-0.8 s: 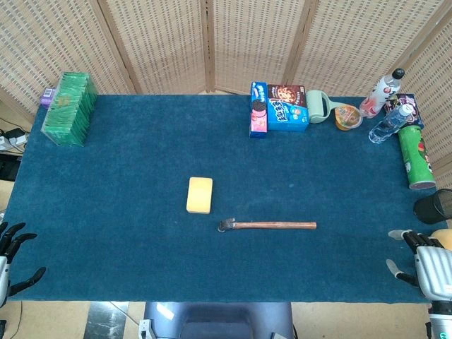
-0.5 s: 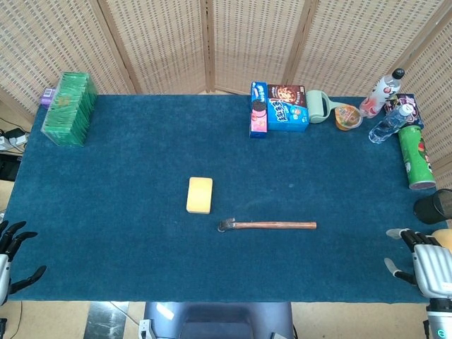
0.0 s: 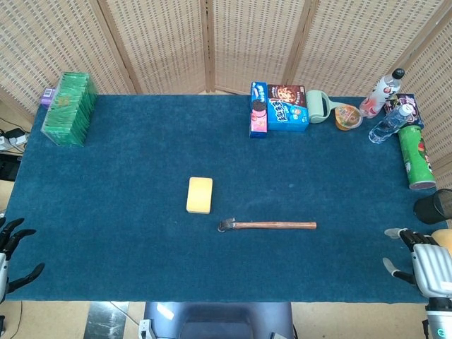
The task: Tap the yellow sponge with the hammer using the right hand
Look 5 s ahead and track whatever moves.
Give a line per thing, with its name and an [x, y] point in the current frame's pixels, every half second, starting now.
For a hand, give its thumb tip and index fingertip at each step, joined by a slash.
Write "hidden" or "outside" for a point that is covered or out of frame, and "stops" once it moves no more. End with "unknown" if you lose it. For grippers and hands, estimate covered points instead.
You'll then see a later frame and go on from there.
claw hammer with wooden handle: [266, 225] [266, 225] [266, 225] [266, 225] [266, 225] [266, 225] [267, 224] [256, 214] [249, 202] [247, 204] [245, 201]
left robot hand: [44, 264]/[36, 231] [52, 260]/[47, 226] [65, 249]/[64, 215] [57, 248]/[55, 213] [49, 248]/[46, 213] [33, 249]/[26, 215] [8, 256]/[0, 222] stops
right robot hand: [383, 258]/[385, 232] [349, 245]/[347, 223] [313, 237]/[308, 218] [295, 232]/[290, 210] [280, 230]/[275, 210] [268, 231]/[266, 218] [258, 228]/[261, 220] [246, 217]/[254, 213] [239, 204]/[246, 201] [237, 207]/[242, 204] [235, 204]/[242, 200]

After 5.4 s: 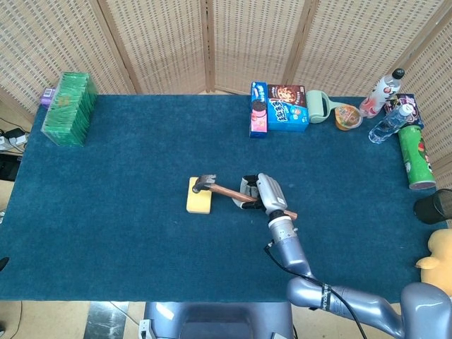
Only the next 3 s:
claw hammer with wooden handle: [244, 198] [250, 206] [262, 201] [296, 208] [304, 209] [301, 201] [301, 201]
left robot hand: [8, 258]/[0, 223] [8, 257]/[0, 222] [15, 256]/[5, 222] [25, 257]/[16, 223] [28, 258]/[19, 224] [30, 260]/[21, 226] [25, 264]/[15, 232]
right robot hand: [233, 199]/[242, 196] [240, 208]/[245, 204] [251, 203]/[257, 199] [283, 210]/[289, 204] [297, 215]/[295, 192] [317, 216]/[318, 185] [361, 227]/[368, 231]

